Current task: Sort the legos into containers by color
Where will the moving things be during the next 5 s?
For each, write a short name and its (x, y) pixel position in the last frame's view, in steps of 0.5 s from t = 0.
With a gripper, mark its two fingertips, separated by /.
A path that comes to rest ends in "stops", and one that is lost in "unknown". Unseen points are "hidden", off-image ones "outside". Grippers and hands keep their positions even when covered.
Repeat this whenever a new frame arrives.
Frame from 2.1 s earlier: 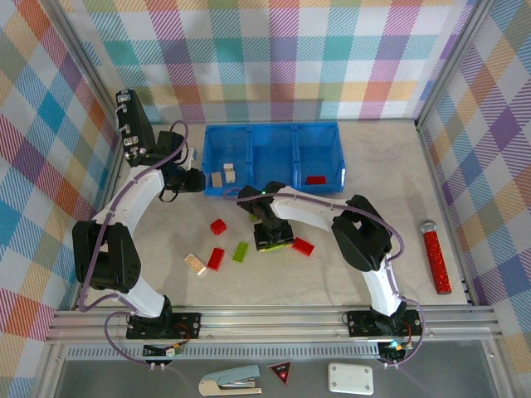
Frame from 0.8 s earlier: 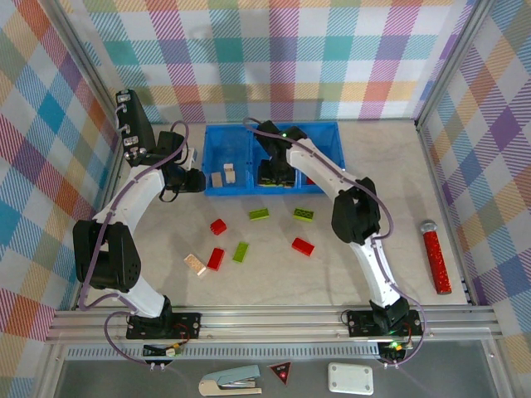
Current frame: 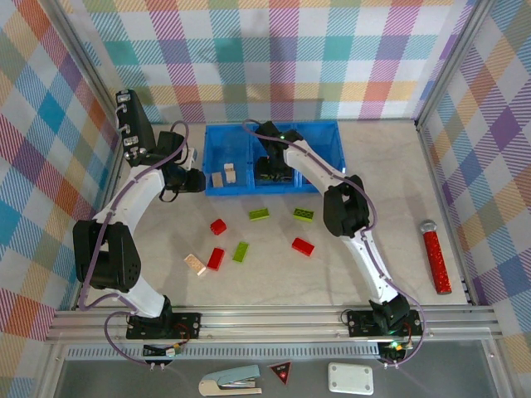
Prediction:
robot's left gripper: (189, 186)/(200, 186) (189, 186)/(200, 185) (190, 187)/(202, 187) (194, 190)/(206, 190) (190, 198)/(203, 198) stops
robot's right gripper: (262, 178)/(280, 179) (262, 175)/(281, 175) (262, 175)/(282, 173) (277, 209)/(294, 200) (286, 244)/(301, 232) (299, 257)/(311, 246) (300, 256)/(311, 246) (298, 254)/(312, 241) (299, 255)/(309, 245) (299, 254)/(307, 247) (302, 243)/(310, 238)

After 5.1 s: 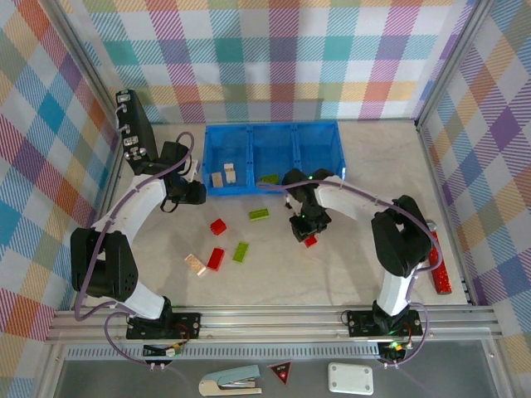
long red lego brick: (308, 237) (315, 201) (316, 178) (312, 170) (308, 169) stops
robot's left gripper: (189, 197)/(201, 198) (189, 196)/(201, 197) (189, 196)/(200, 197) (187, 196)/(199, 197) (187, 196)/(199, 197) (187, 196)/(199, 197) (189, 197)/(203, 197) (202, 208)/(219, 209) (215, 222)/(232, 224) (217, 223)/(233, 226) (218, 225)/(230, 228)
robot's right gripper: (304, 238)/(312, 234) (311, 201)/(320, 199) (313, 176)/(322, 175) (307, 166)/(315, 166) (302, 166)/(314, 167) (303, 169)/(315, 170) (307, 171)/(320, 173) (310, 181)/(324, 182) (314, 186)/(328, 187) stops

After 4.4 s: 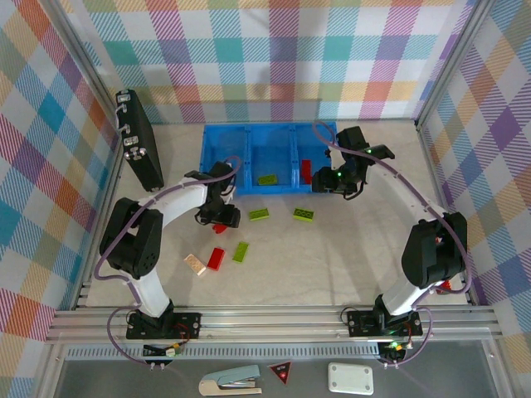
small red lego brick: (219, 226) (220, 228) (222, 229) (231, 224) (259, 200) (291, 181) (307, 173) hidden hidden (325, 177) (325, 177)
robot's left gripper: (216, 222)/(233, 225) (218, 225)/(231, 228) (219, 225)/(228, 227) (226, 221)/(235, 223) (257, 193)/(266, 195) (286, 176)/(295, 175) (307, 163)/(315, 162) (312, 167)/(320, 166) (311, 168)/(323, 168) (308, 159)/(320, 161) (278, 165)/(296, 171)
robot's right gripper: (315, 189)/(330, 190) (315, 189)/(330, 190) (316, 189)/(330, 190) (320, 191)/(335, 192) (339, 200)/(354, 200) (350, 205)/(366, 206) (355, 208)/(371, 209) (355, 207)/(372, 208) (354, 205)/(372, 206) (339, 204)/(370, 206) (331, 204)/(359, 208)

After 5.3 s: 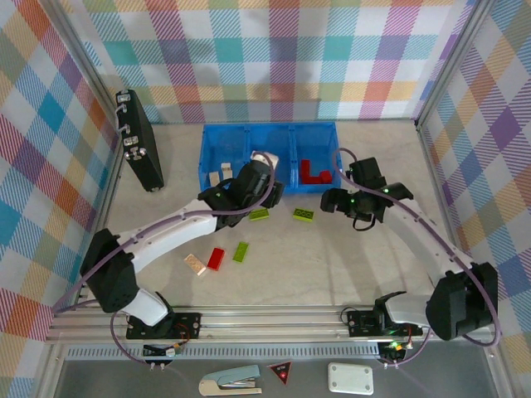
green lego brick: (303, 215) (303, 215) (302, 216) (302, 215) (301, 215) (301, 214) (290, 201) hidden hidden hidden hidden
robot's left gripper: (254, 175)/(276, 183) (206, 183)/(230, 189) (185, 186)/(210, 192) stops
robot's right gripper: (326, 205)/(350, 210) (302, 210)/(327, 214) (293, 211)/(318, 216) (290, 211)/(314, 216) (292, 211)/(312, 215) (293, 210)/(311, 213) (282, 200)/(300, 202) (267, 182)/(285, 183) (257, 165)/(274, 165) stops

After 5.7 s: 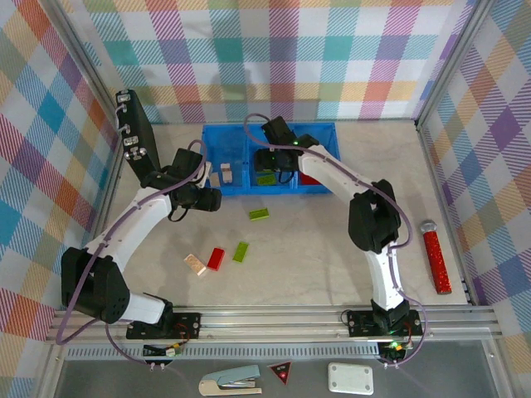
beige lego brick: (195, 265) (195, 265) (195, 265) (195, 265) (192, 267) (194, 268) (199, 252) (203, 235) (212, 208) (221, 179) (231, 171)
robot's left gripper: (195, 198)/(215, 201) (193, 226)/(213, 225) (183, 253)/(203, 246) (183, 266)/(199, 259) (187, 268)/(199, 262) (189, 269)/(200, 264) (194, 265)/(200, 262) (199, 238)/(205, 236) (213, 205)/(219, 204) (219, 175)/(225, 174) (230, 169)/(236, 168)
robot's right gripper: (260, 164)/(281, 164) (271, 177)/(292, 177) (279, 191)/(300, 190) (280, 190)/(301, 190) (280, 190)/(300, 190) (280, 191)/(301, 190) (283, 190)/(303, 190) (293, 190)/(314, 189) (307, 196)/(328, 196) (319, 200)/(340, 201) (326, 203)/(348, 205)

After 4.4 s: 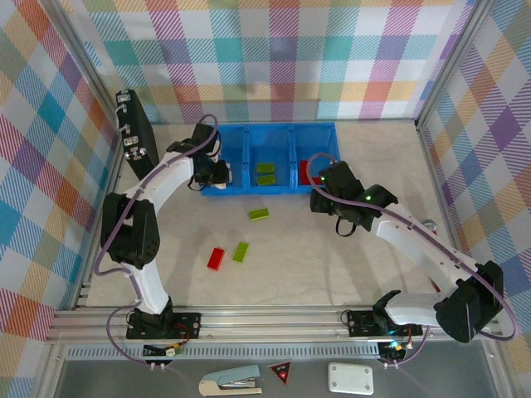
beige lego brick: (219, 181) (230, 170) (236, 177) stops
robot's left gripper: (217, 180)/(223, 179) (228, 168)/(234, 168) (231, 173)/(238, 172) (231, 173)/(239, 172) (227, 162)/(236, 161) (204, 161)/(216, 162) (177, 173)/(195, 176) (176, 186)/(193, 188) (185, 185)/(200, 187) (189, 186)/(204, 188) (189, 186)/(204, 188)
robot's right gripper: (317, 199)/(339, 200) (325, 202)/(346, 204) (327, 206)/(349, 208) (327, 206)/(349, 209) (319, 207)/(340, 209) (290, 203)/(310, 202) (267, 208)/(286, 206) (254, 214)/(274, 211) (248, 214)/(270, 210) stops

